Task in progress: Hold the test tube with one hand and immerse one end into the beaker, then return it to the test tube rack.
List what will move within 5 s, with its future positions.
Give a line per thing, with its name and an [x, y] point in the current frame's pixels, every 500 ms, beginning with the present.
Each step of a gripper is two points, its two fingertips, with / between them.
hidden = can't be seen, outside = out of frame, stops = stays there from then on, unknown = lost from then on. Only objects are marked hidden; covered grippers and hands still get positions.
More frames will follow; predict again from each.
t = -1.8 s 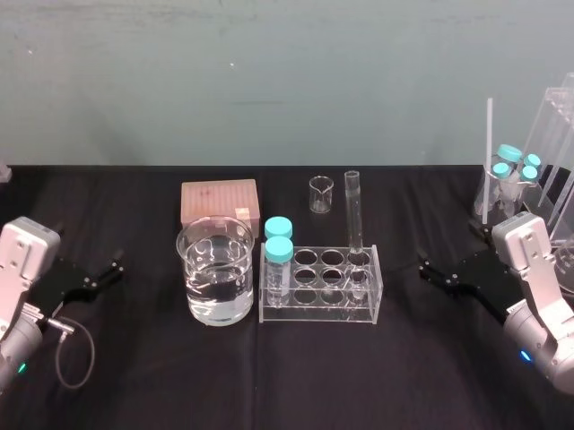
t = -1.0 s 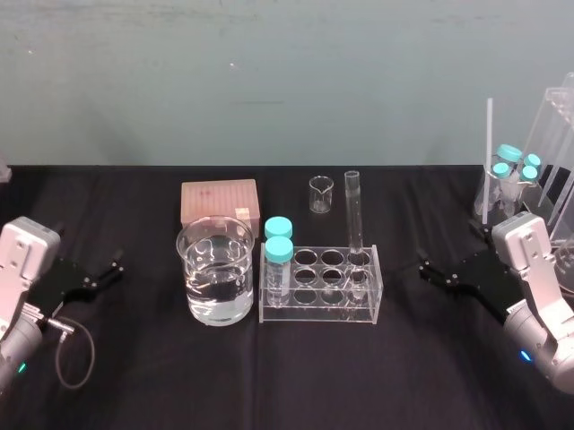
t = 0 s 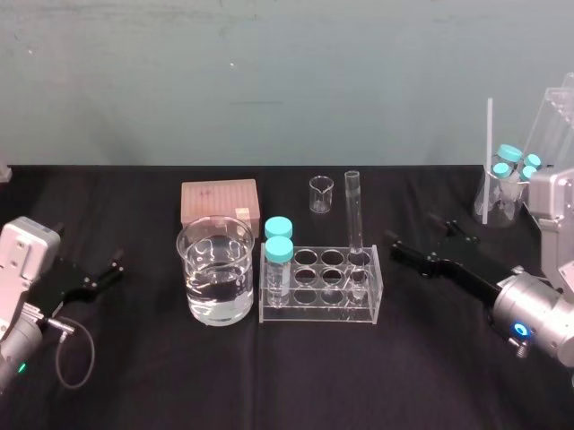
glass test tube: [355, 233] [355, 233] [355, 233] [355, 233] [355, 233] [356, 233] [356, 232] [357, 228] [360, 213] [373, 171] [380, 154]
robot's right gripper: [385, 232]/[425, 218] [351, 229]/[388, 209] [331, 220]/[366, 200] [320, 219]/[354, 199] [321, 218]/[353, 199] [328, 213]/[346, 203] [335, 211]/[343, 206] [333, 208]/[341, 203] [339, 189]/[348, 183] [349, 146]/[358, 140] [370, 113]/[379, 107]

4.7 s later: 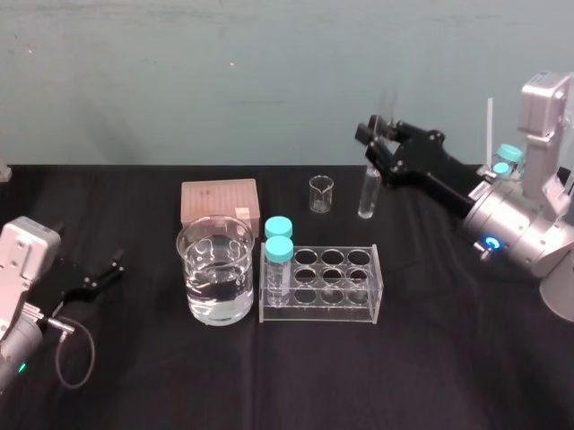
glass test tube: [378, 154] [381, 155] [385, 155] [387, 156] [388, 157] [389, 159] [352, 137] [291, 136] [229, 152] [220, 186] [220, 205]
robot's right gripper: [358, 125]/[368, 119] [371, 115]/[381, 109] [369, 127]/[378, 121] [367, 130]/[377, 124] [368, 130]/[378, 124] [369, 132]/[378, 127] [345, 116]/[354, 110] [253, 105]/[261, 96] [196, 135]/[203, 126] [191, 166]/[197, 158] [193, 186]/[199, 177]

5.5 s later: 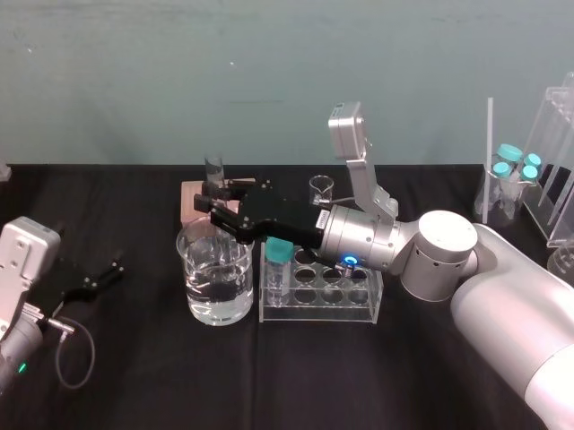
glass test tube: [220, 218] [219, 213] [220, 213] [219, 211] [220, 210] [219, 210] [219, 210] [220, 211] [220, 211] [220, 211] [220, 204]

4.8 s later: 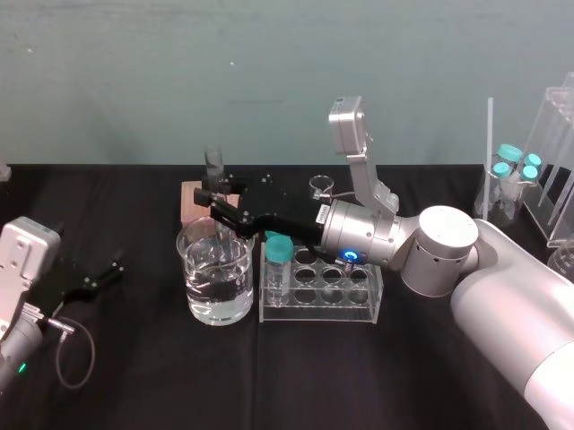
glass test tube: [220, 211] [220, 194] [220, 176] [257, 166] [320, 160] [372, 162] [374, 189] [372, 200] [369, 203] [369, 211] [367, 216]
robot's right gripper: [193, 192]/[199, 183] [193, 192]/[199, 183] [191, 171]/[197, 162] [204, 115]/[211, 105] [304, 82]/[314, 74] [353, 137]/[363, 131] [356, 164]/[365, 159] [354, 174]/[363, 169] [351, 175]/[361, 170] [351, 183]/[360, 178] [350, 187]/[359, 183]

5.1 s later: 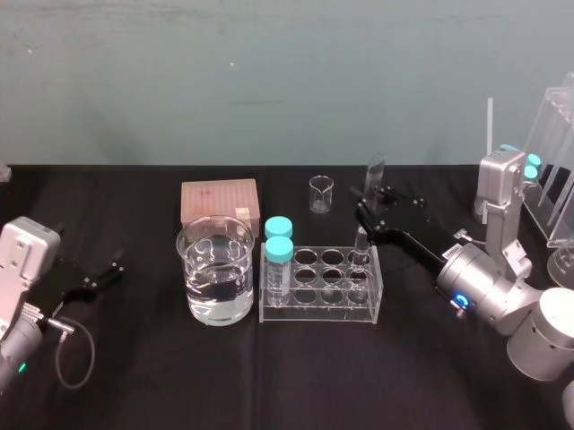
glass test tube: [367, 217] [367, 223] [366, 227] [363, 228] [361, 231] [361, 234] [357, 235] [352, 236] stops
robot's right gripper: [349, 188]/[359, 183] [349, 194]/[358, 189] [349, 198]/[358, 194] [345, 200]/[353, 196] [343, 205]/[352, 200] [343, 208]/[352, 203] [338, 208]/[354, 200] [329, 213]/[362, 194] [349, 195]/[390, 173] [422, 217]/[470, 207] [421, 223]/[468, 214]

